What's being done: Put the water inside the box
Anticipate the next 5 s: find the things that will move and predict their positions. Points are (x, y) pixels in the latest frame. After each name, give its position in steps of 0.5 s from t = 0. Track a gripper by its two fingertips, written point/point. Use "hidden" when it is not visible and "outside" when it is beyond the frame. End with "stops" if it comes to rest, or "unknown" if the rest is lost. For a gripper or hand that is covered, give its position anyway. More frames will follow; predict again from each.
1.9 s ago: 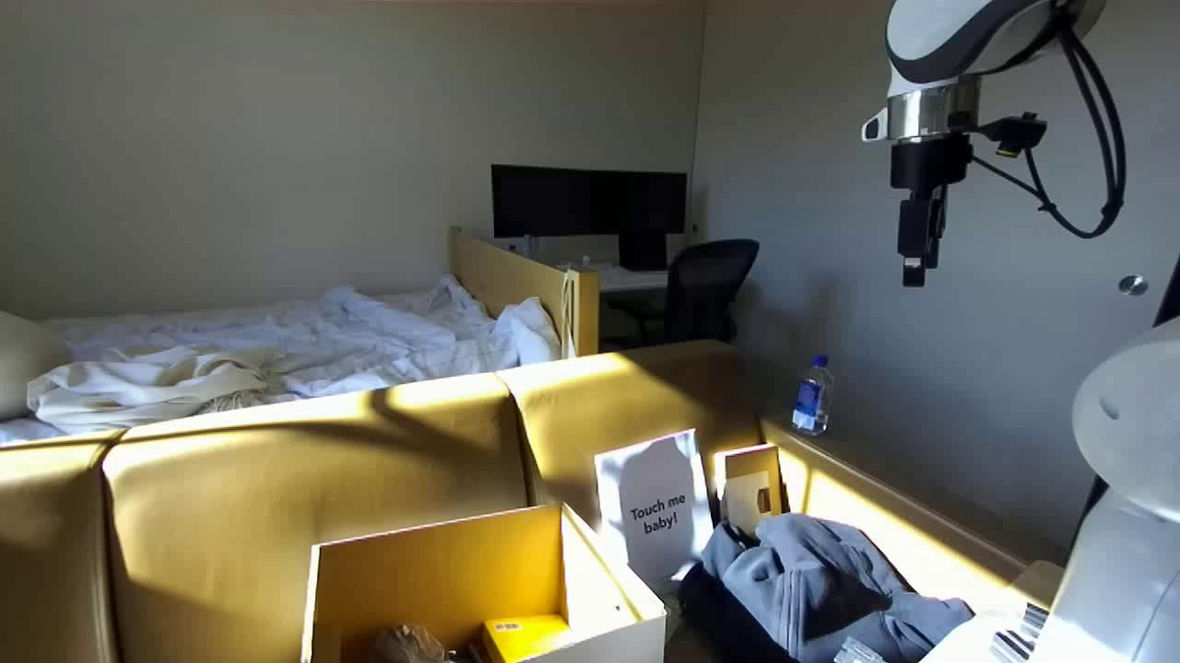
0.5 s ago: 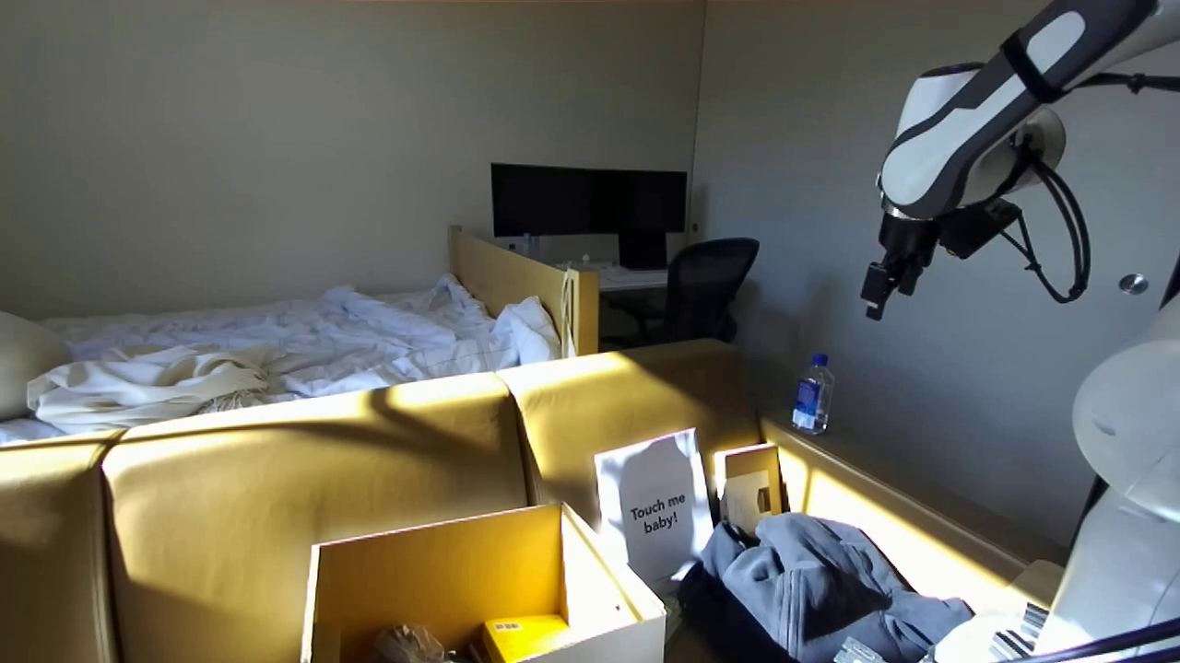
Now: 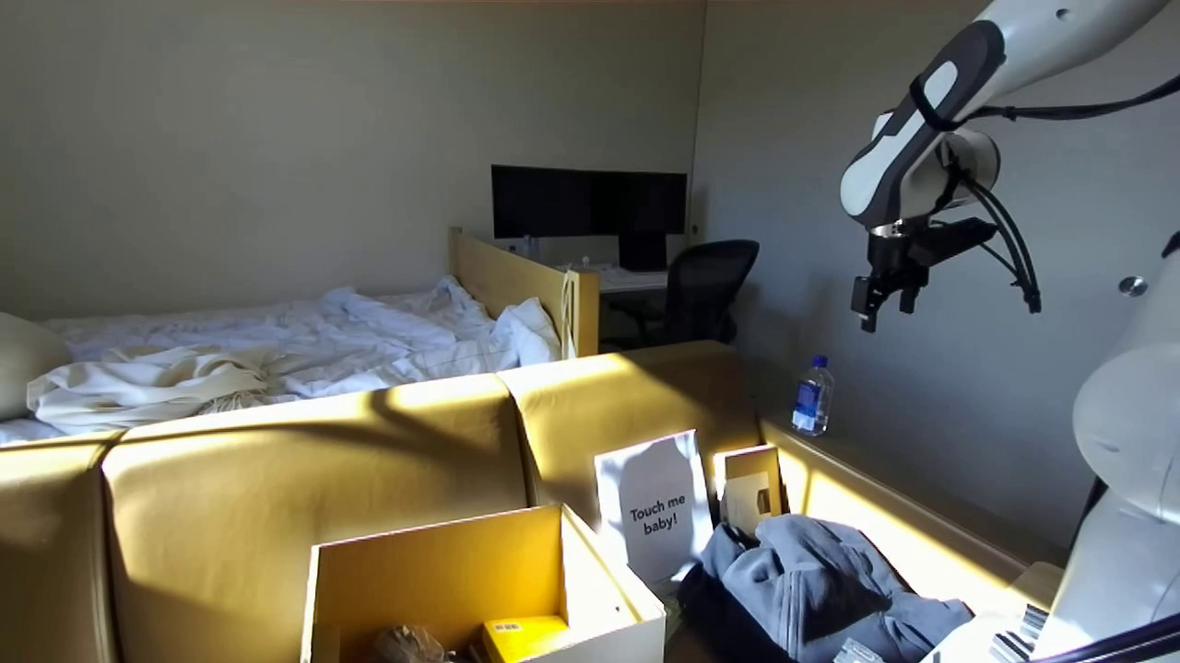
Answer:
gripper: (906, 312)/(871, 329) (898, 304)/(863, 322) (888, 308)/(854, 325) (851, 338)/(819, 344) (828, 349)/(799, 348) (851, 347)/(822, 354) (834, 358)/(806, 366) (832, 360)/(804, 367) (831, 332)/(803, 339) (831, 335)/(803, 343) (840, 360)/(811, 366)

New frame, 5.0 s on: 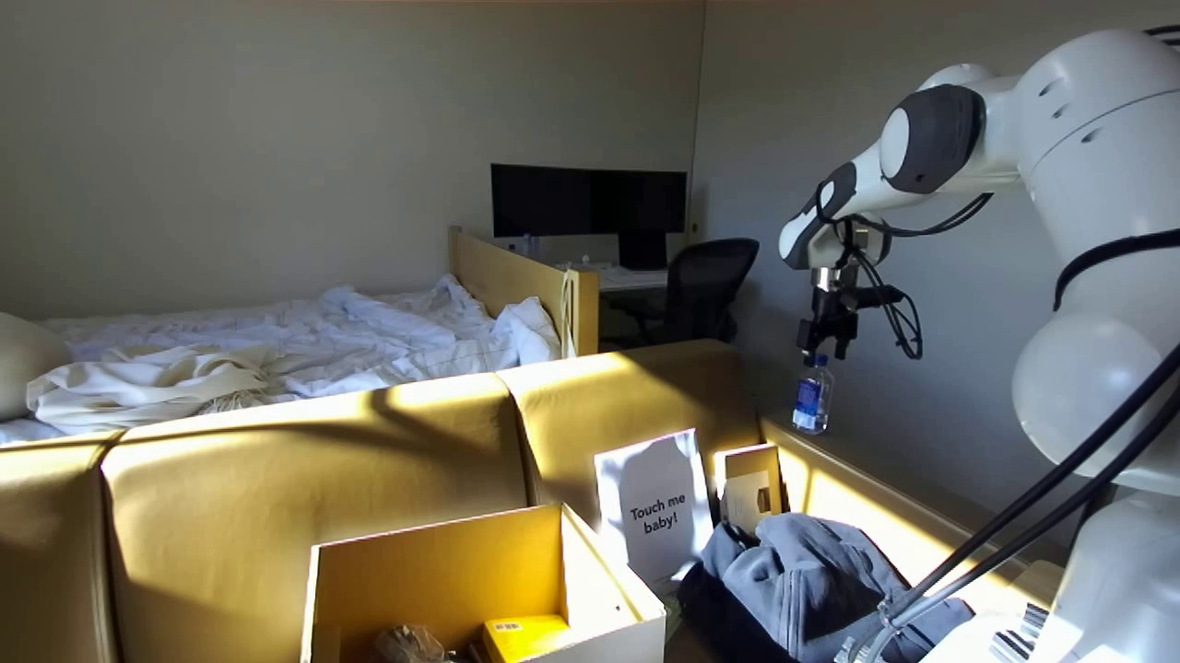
clear water bottle with blue cap and label: (813, 396) (813, 394) (813, 392) (800, 334) (749, 296) (659, 343) (570, 390) (549, 461) (552, 503) (578, 571) (565, 577)
gripper: (840, 360)/(811, 366) (833, 365)/(813, 371) (823, 364)/(812, 367) (811, 301)/(801, 306) (763, 263)/(754, 265) (666, 272)/(661, 272) (579, 334)/(577, 332) (562, 406)/(561, 411) (561, 454)/(560, 468) (582, 530)/(581, 548) (574, 553)/(572, 570)

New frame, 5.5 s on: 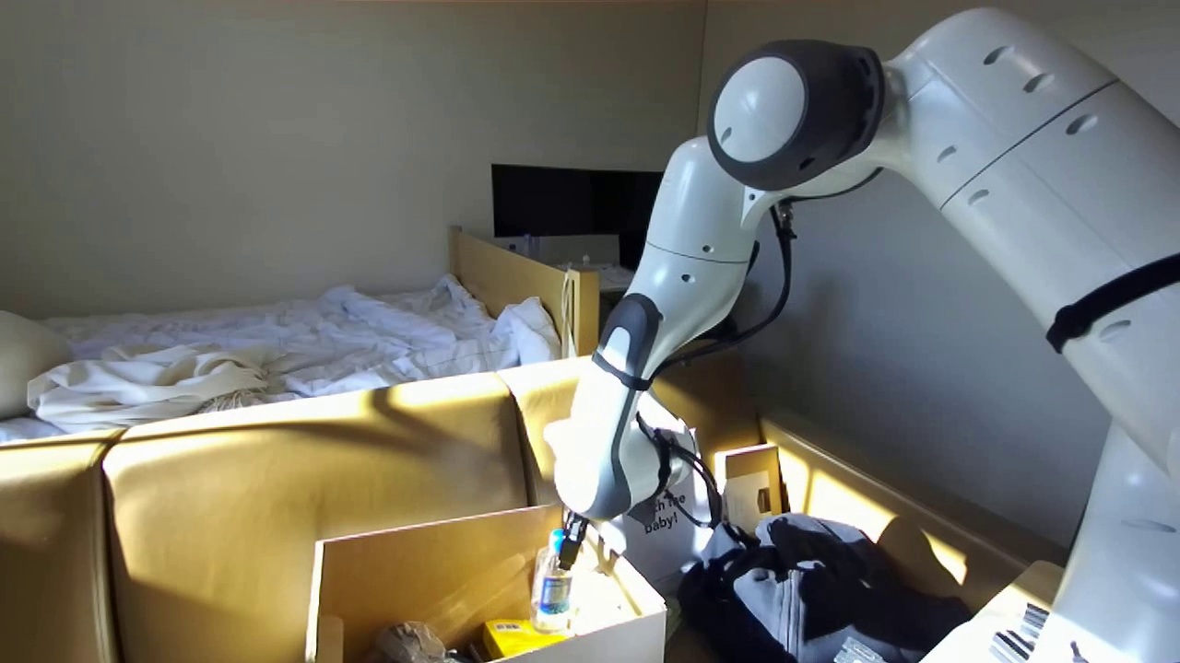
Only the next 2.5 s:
gripper: (572, 538)/(564, 567) (565, 476)/(550, 513) (627, 409)/(615, 438) (763, 388)/(750, 410) (866, 332)/(847, 351) (894, 280)/(860, 301)

